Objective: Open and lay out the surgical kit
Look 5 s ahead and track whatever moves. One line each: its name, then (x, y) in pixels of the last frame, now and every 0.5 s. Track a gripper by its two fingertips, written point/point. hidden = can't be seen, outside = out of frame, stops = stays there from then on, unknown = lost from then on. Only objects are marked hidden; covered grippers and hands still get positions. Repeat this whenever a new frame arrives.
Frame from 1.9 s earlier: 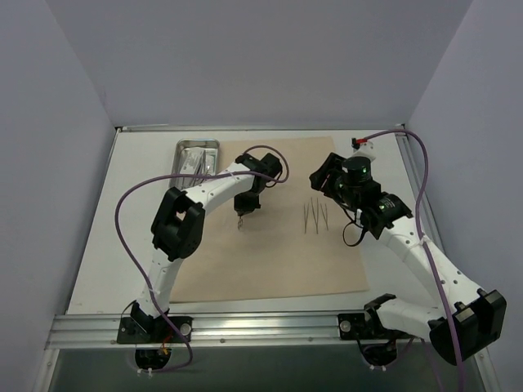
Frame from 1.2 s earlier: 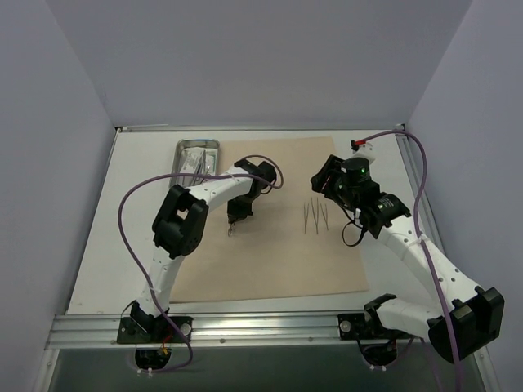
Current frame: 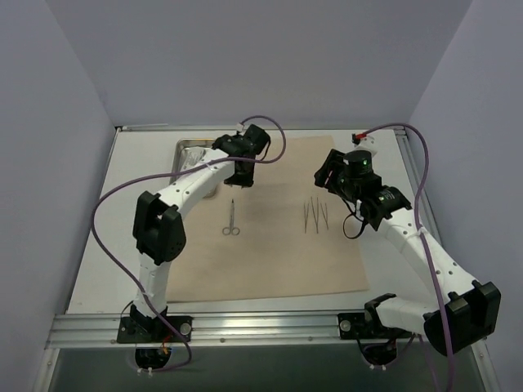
long steel ring-handled forceps: (195, 176) (195, 176) (195, 176) (195, 176) (195, 176) (195, 176) (191, 168) (200, 167) (237, 199) (246, 215) (253, 222)
robot's left gripper: (232, 186)/(242, 187) (184, 156)/(193, 157) (189, 172)/(196, 174) (191, 178)/(193, 178) (190, 181)/(192, 181) (191, 179)/(191, 179) (190, 168)/(190, 168) (200, 164)/(200, 164) (236, 199)/(236, 199) (245, 217)/(245, 217) (251, 224)/(251, 224)
robot's right gripper: (317, 175)/(333, 180) (302, 172)/(318, 176) (295, 173)/(309, 176) (293, 172)/(307, 175) (294, 172)/(308, 175) (295, 172)/(309, 175) (295, 172)/(309, 175) (298, 172)/(313, 176) (315, 174)/(331, 179) (322, 184)/(337, 190) (328, 193)/(344, 198)

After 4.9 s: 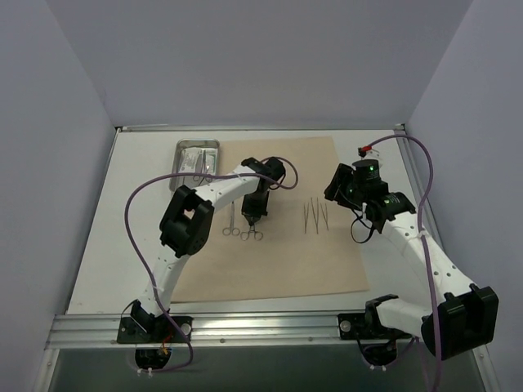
robot's left gripper: (251, 224)/(251, 224) (253, 221)/(253, 221) (253, 220)/(253, 220) (251, 218)/(251, 218) (249, 217)/(252, 218) (250, 208)/(254, 208) (216, 167)/(219, 168) (197, 169)/(201, 170) (197, 179)/(201, 180) stops
robot's right gripper: (326, 191)/(342, 197) (330, 193)/(346, 199) (330, 193)/(346, 199) (330, 193)/(346, 199) (330, 193)/(346, 199) (328, 193)/(344, 199) (320, 184)/(335, 189) (305, 175)/(319, 179) stops

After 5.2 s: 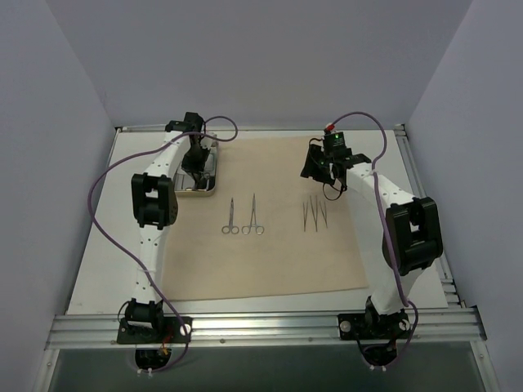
steel surgical scissors: (199, 177) (198, 174) (194, 161) (189, 182) (198, 212) (204, 220) (209, 221) stops
robot's left gripper: (199, 181)/(199, 181) (199, 175)/(199, 175) (197, 159)/(197, 159) (188, 169)/(188, 169) (205, 213)/(205, 213) (206, 217)/(206, 217) (210, 221)/(210, 221) (212, 220)/(212, 220) (213, 218)/(213, 218) stops
robot's right gripper: (302, 174)/(317, 178) (303, 175)/(318, 179) (303, 175)/(318, 179) (304, 173)/(318, 177) (309, 176)/(323, 181) (312, 180)/(327, 185) (313, 182)/(328, 187) stops

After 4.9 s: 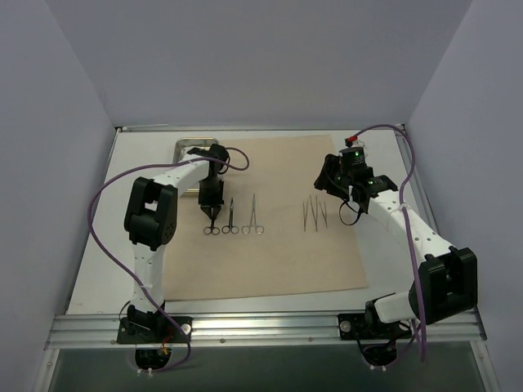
robot's left gripper: (212, 218)/(216, 218) (212, 211)/(217, 211) (202, 161)/(208, 161) (192, 161)/(198, 161) (194, 165)/(197, 165) (198, 167)/(201, 167) (198, 161)/(201, 162) (198, 158)/(201, 158) (202, 165)/(205, 165) stops

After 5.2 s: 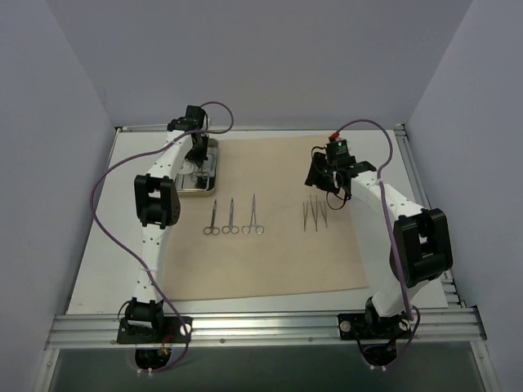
steel needle holder: (201, 165) (196, 147) (226, 149) (231, 150) (236, 153) (248, 165) (271, 196) (274, 209) (275, 215) stops
robot's left gripper: (200, 166)/(200, 166) (195, 147)/(195, 147) (225, 148)/(225, 148) (232, 151)/(232, 151) (235, 153)/(235, 153) (231, 154)/(243, 158) (218, 151)/(231, 154) stops
robot's right gripper: (306, 183)/(321, 187) (305, 176)/(320, 181) (240, 146)/(255, 148) (234, 156)/(243, 157) (232, 162)/(234, 162) (254, 174)/(256, 175) (279, 210)/(281, 210) (274, 217)/(276, 218) (276, 225)/(278, 225) (276, 223)/(277, 224) (277, 221)/(284, 223)

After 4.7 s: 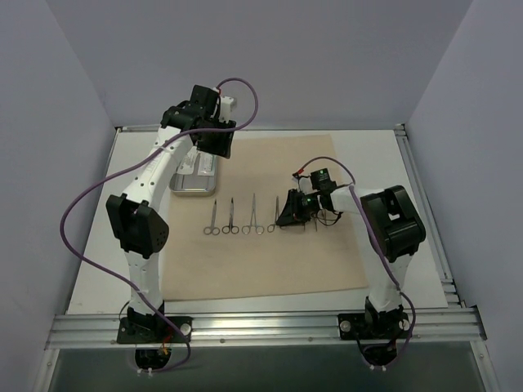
flat white sealed packet: (189, 161) (189, 161) (189, 161) (189, 161) (189, 161) (189, 162) (189, 158) (217, 156) (245, 155) (259, 158) (262, 163)
robot's left gripper: (217, 153)/(230, 156) (217, 153)/(230, 156) (200, 148)/(212, 150) (178, 164)/(192, 168) (184, 155)/(196, 159) (188, 158)/(193, 160) (190, 153)/(190, 153) (209, 114)/(209, 114) (246, 138)/(246, 138) (258, 157)/(258, 157) (263, 162)/(263, 162)
robot's right gripper: (277, 223)/(280, 225) (279, 218)/(287, 220) (281, 195)/(292, 196) (284, 195)/(295, 195) (283, 197)/(294, 198) (284, 198)/(295, 199) (284, 196)/(295, 197) (275, 152)/(289, 151) (263, 144)/(275, 136) (281, 159)/(292, 141) (277, 167)/(284, 148)

